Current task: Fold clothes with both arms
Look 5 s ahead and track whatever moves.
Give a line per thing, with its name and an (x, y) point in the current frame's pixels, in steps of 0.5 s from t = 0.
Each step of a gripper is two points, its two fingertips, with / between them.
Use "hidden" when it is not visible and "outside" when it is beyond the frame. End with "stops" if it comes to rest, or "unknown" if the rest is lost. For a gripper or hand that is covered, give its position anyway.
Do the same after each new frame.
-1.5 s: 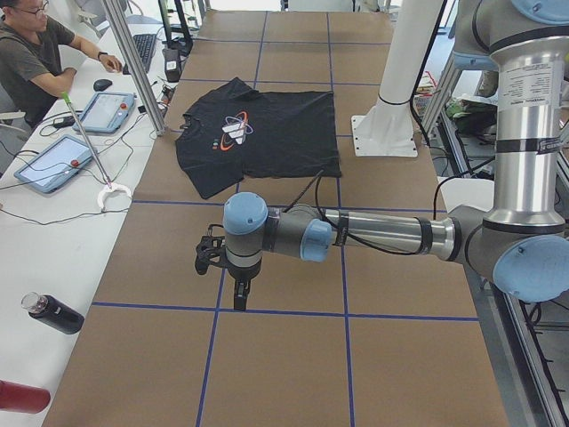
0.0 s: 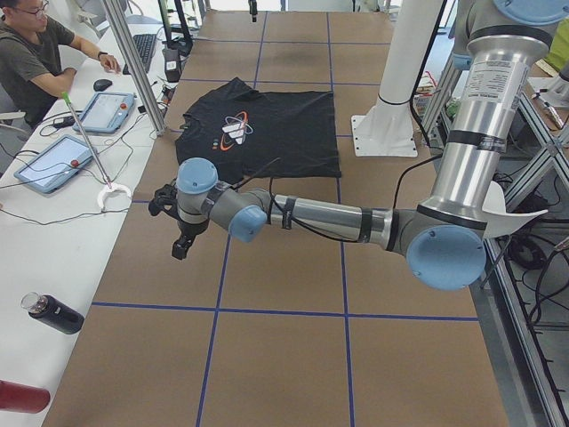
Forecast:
robot's left gripper: (183, 253)/(199, 229) (172, 226)/(189, 206) (174, 219)/(186, 198) (174, 209)/(184, 188) stops
robot's right gripper: (256, 22)/(253, 15) (240, 39)/(237, 32) (234, 58)/(232, 51) (234, 77)/(232, 69) (236, 80)/(234, 73) (237, 81)/(235, 75) (237, 81)/(236, 77) (236, 79)/(236, 79) (234, 76)/(233, 76) (225, 95)/(225, 95) (218, 107)/(218, 107)

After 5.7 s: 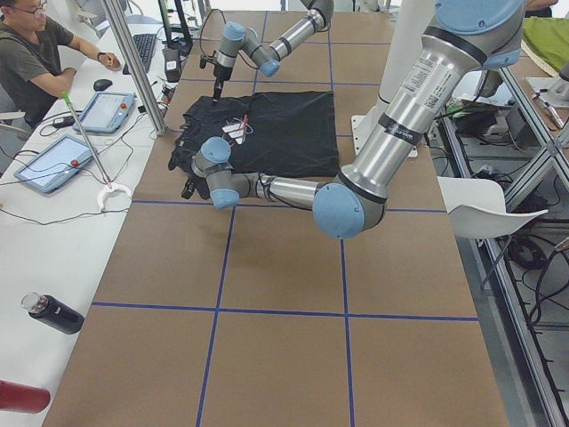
robot's left gripper: (185, 193)/(193, 173) (196, 194)/(203, 176) (200, 197)/(205, 183) (201, 197)/(205, 186) (201, 198)/(205, 188) (201, 198)/(205, 188) (202, 196)/(205, 189) (203, 193)/(203, 192) (203, 179)/(203, 179) (208, 151)/(208, 150) (205, 129)/(205, 129)
robot's right gripper: (215, 105)/(216, 100) (216, 98)/(217, 91) (215, 97)/(217, 90) (215, 96)/(217, 89) (215, 96)/(217, 89) (215, 96)/(217, 89) (215, 96)/(217, 89) (215, 96)/(217, 89) (215, 95)/(217, 88) (216, 92)/(218, 85) (218, 87)/(220, 81)

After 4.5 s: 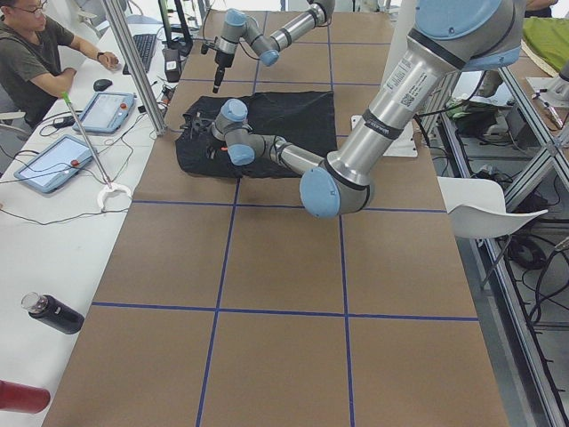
robot's left gripper: (208, 153)/(208, 153) (205, 130)/(205, 130) (206, 125)/(206, 122) (218, 136)/(219, 117) (249, 149)/(250, 127) (273, 167)/(274, 143) (278, 169)/(280, 145) stops
robot's right gripper: (216, 92)/(218, 86) (218, 87)/(220, 81) (217, 86)/(220, 80) (223, 86)/(226, 81) (248, 75)/(252, 72) (285, 73)/(289, 69) (318, 90)/(319, 83) (330, 94)/(331, 87) (332, 96)/(333, 89) stops

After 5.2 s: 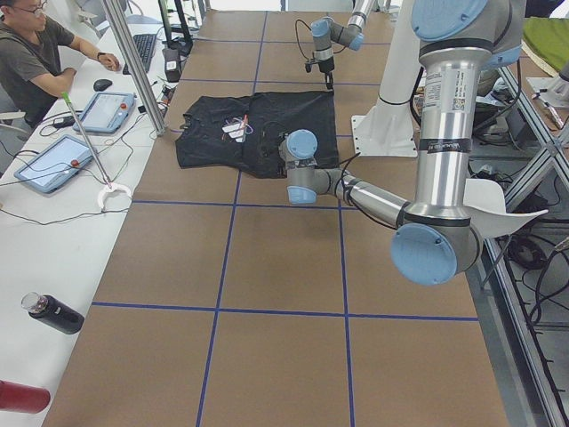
robot's left gripper: (279, 169)/(280, 145) (281, 168)/(282, 144) (312, 168)/(310, 146) (333, 171)/(329, 150) (335, 175)/(331, 155) (337, 176)/(333, 156) (341, 177)/(337, 158) (341, 175)/(337, 159) (340, 173)/(337, 159) (340, 172)/(337, 161) (337, 167)/(336, 166)
robot's right gripper: (334, 95)/(334, 94) (332, 92)/(332, 91) (333, 86)/(333, 86) (332, 83)/(332, 83) (330, 81)/(330, 81) stops

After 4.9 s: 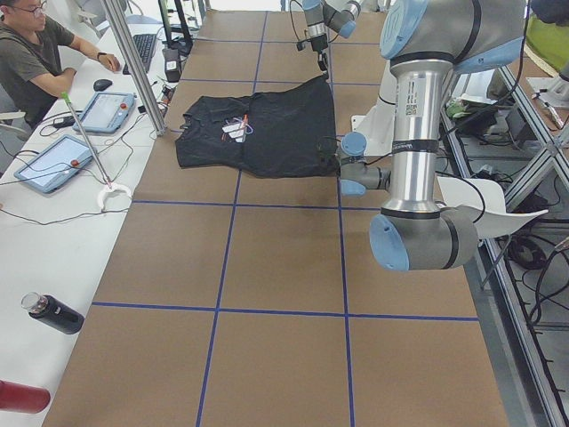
black printed T-shirt: (260, 130) (270, 128) (280, 126) (283, 125) (279, 125) (275, 125) (270, 125) (264, 125) (260, 126) stops
robot's left gripper: (337, 167)/(337, 166) (339, 159)/(339, 159) (349, 154)/(348, 154) (361, 151)/(361, 151) (360, 138)/(360, 137) (334, 136)/(334, 135) (282, 132)/(282, 131) (250, 152)/(250, 151) (243, 160)/(243, 159) (237, 151)/(237, 150) (230, 157)/(230, 156)
robot's right gripper: (328, 78)/(328, 78) (329, 77)/(329, 77) (342, 64)/(342, 63) (350, 56)/(350, 55) (340, 61)/(340, 61) (314, 61)/(315, 61) (283, 64)/(283, 64) (259, 64)/(260, 64) (249, 71)/(250, 71) (246, 75)/(247, 75) (244, 77)/(245, 77)

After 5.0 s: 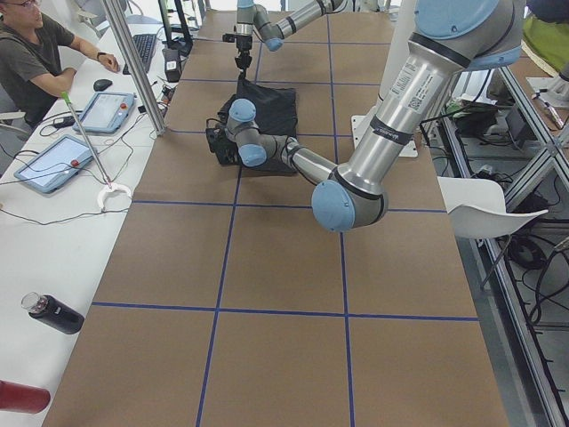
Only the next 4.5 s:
robot's left gripper: (230, 157)/(229, 157) (226, 156)/(226, 155) (221, 156)/(221, 155) (217, 161)/(217, 160) (216, 162)/(216, 161) (216, 156)/(216, 156) (217, 157)/(215, 151) (220, 155)/(214, 136) (224, 151)/(219, 130) (226, 148)/(221, 127)
robot's right gripper: (244, 77)/(245, 77) (239, 74)/(240, 74) (237, 72)/(237, 72) (237, 74)/(237, 74) (237, 74)/(237, 74) (235, 74)/(235, 74) (233, 75)/(237, 74) (235, 73)/(244, 72) (261, 78)/(268, 76) (283, 88)/(290, 85)

